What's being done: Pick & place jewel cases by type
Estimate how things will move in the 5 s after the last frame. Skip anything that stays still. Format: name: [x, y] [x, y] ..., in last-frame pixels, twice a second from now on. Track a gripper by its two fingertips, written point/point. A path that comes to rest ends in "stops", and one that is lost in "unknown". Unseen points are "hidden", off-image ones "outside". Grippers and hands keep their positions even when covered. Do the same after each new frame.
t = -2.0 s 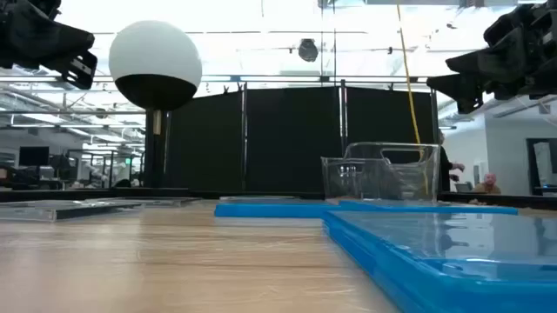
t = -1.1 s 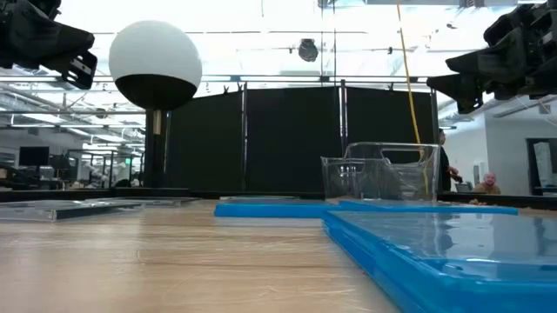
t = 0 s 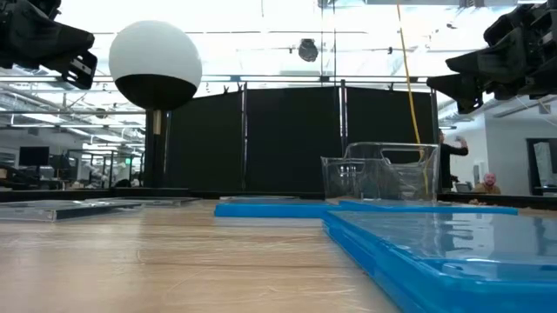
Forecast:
left gripper: [94, 37]/[92, 42] [94, 37]/[92, 42] [94, 37]/[92, 42] [94, 37]/[92, 42] [95, 38]/[93, 42] [98, 39]/[96, 44] [101, 41]/[99, 45] [105, 33]/[104, 38] [112, 51]/[110, 55] [174, 74]/[171, 78] [307, 92]/[304, 94]
right gripper: [446, 62]/[426, 82] [446, 62]/[426, 82] [446, 62]/[426, 82] [446, 62]/[426, 82] [446, 62]/[426, 82] [446, 62]/[426, 82] [446, 62]/[426, 82] [443, 49]/[426, 78] [441, 33]/[425, 65] [436, 35]/[423, 61] [450, 20]/[429, 48]

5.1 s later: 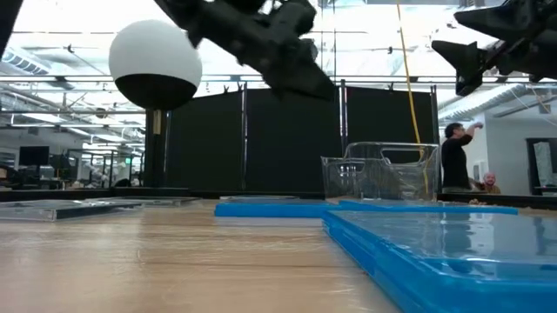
translucent blue disc case: [424, 207] [424, 207] [424, 207] [422, 207] [422, 200] [443, 199] [477, 204] [505, 209] [505, 209] [492, 209] [469, 198]
translucent blue disc case: [278, 209] [278, 209] [278, 209] [267, 209] [259, 209] stops
left gripper: [336, 96]/[333, 96] [349, 157]/[346, 157] [346, 198]/[342, 196] [355, 205]/[351, 204] [359, 207]/[355, 206] [365, 206]/[361, 206] [374, 205]/[370, 205] [383, 205]/[379, 205] [391, 206]/[387, 206] stops
right gripper: [454, 16]/[431, 45] [461, 117]/[444, 126] [487, 185]/[463, 184] [491, 207]/[465, 203] [485, 193]/[461, 192] [473, 167]/[451, 168] [455, 140]/[435, 141] [468, 127]/[447, 126] [547, 151]/[520, 145] outside [542, 190]/[528, 188]

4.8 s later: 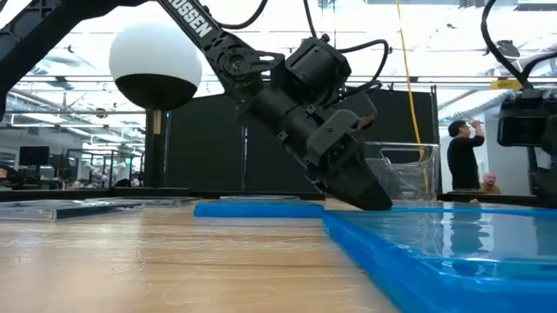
translucent blue disc case: [472, 209] [466, 182] [461, 155] [455, 119] [442, 35] [405, 19] [384, 80] [368, 154] [366, 172] [356, 150] [361, 176]
left gripper: [387, 208]/[383, 207] [390, 205]/[385, 204] [392, 202]/[388, 201] [392, 184]/[388, 183] [354, 133]/[350, 132] [325, 134]/[322, 133] [320, 138]/[316, 138] [319, 141]/[316, 140] [316, 143]/[312, 142] stops
right gripper: [555, 204]/[540, 202] [519, 167]/[512, 168] [481, 130]/[484, 133] [452, 92]/[463, 98] [456, 19]/[455, 28] [406, 2]/[409, 8] [381, 64]/[382, 65] [366, 142]/[363, 138] [359, 148]/[355, 143] [332, 121]/[335, 117] [347, 129]/[343, 125]

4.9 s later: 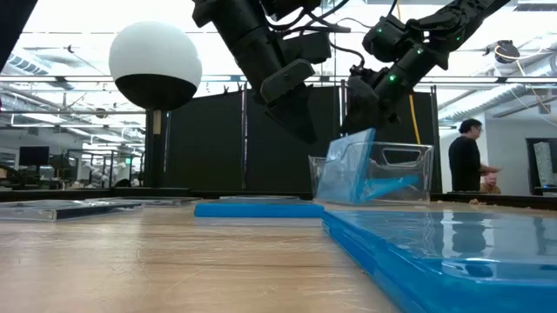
translucent blue disc case: [359, 171] [369, 193] [369, 195] [390, 196] [410, 198] stops
clear plastic bin: [373, 174] [373, 174] [373, 174] [392, 174] [411, 175] stops
left gripper: [314, 143]/[311, 143] [312, 145]/[309, 144] [317, 139]/[313, 138] [318, 139]/[315, 138] [319, 139]/[316, 138] [277, 142]/[273, 141] [224, 146]/[220, 145] [246, 189]/[242, 188] [249, 200]/[245, 199] [221, 185]/[218, 184] [192, 178]/[189, 177]
right gripper: [346, 134]/[342, 130] [353, 109]/[349, 105] [386, 139]/[383, 137] [387, 142]/[383, 141] [387, 145]/[383, 144] [390, 107]/[389, 108] [394, 58]/[397, 63] [406, 79]/[408, 82] [404, 84]/[408, 87] [393, 110]/[395, 111] [365, 180]/[362, 176]

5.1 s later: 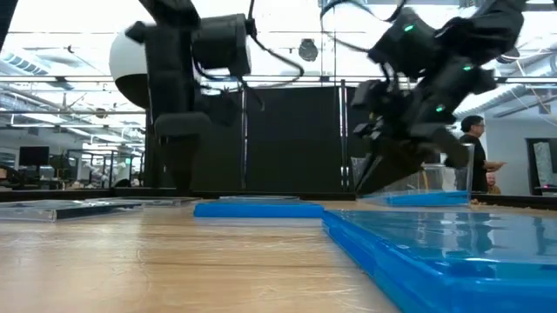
translucent blue disc case: [259, 209] [262, 209] [259, 192] [257, 183] [260, 176] [258, 172] [254, 174] [253, 174] [258, 169] [263, 163] [264, 161]
left gripper: [186, 193]/[183, 192] [203, 209]/[200, 207] [203, 209]/[200, 207] [205, 210]/[202, 208] [207, 210]/[205, 209] [207, 210]/[205, 209] [208, 210]/[205, 209] [209, 210]/[206, 209] [211, 210]/[208, 209] [218, 210]/[214, 209] [215, 206]/[212, 204]
right gripper: [359, 194]/[355, 190] [324, 208]/[314, 203] [317, 177]/[308, 170] [311, 164]/[307, 151] [296, 162]/[295, 140] [290, 158]/[296, 130] [291, 160]/[293, 137] [292, 161]/[291, 142] [295, 161]/[295, 144] [300, 160]/[300, 146] [301, 158]/[301, 146]

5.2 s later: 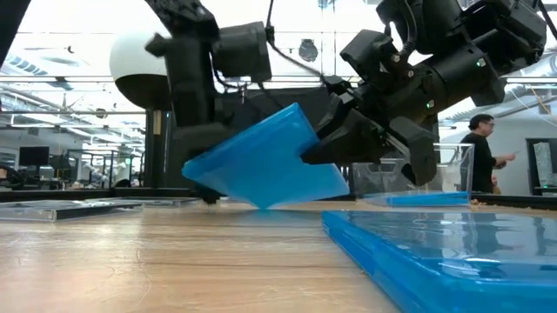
translucent blue disc case: [264, 161] [264, 161] [264, 161] [264, 160] [264, 158] [267, 145] [295, 101] [378, 63] [460, 25] hidden hidden
left gripper: [212, 203]/[209, 202] [218, 125]/[214, 125] [195, 95]/[193, 97] [166, 101]/[163, 103] [150, 111]/[147, 114] stops
right gripper: [301, 157]/[301, 145] [301, 158]/[301, 146] [300, 157]/[300, 145] [300, 157]/[300, 145] [298, 155]/[298, 143] [305, 133]/[307, 124] [329, 73]/[333, 69] [387, 40]/[387, 38] [445, 7]/[442, 6] outside outside

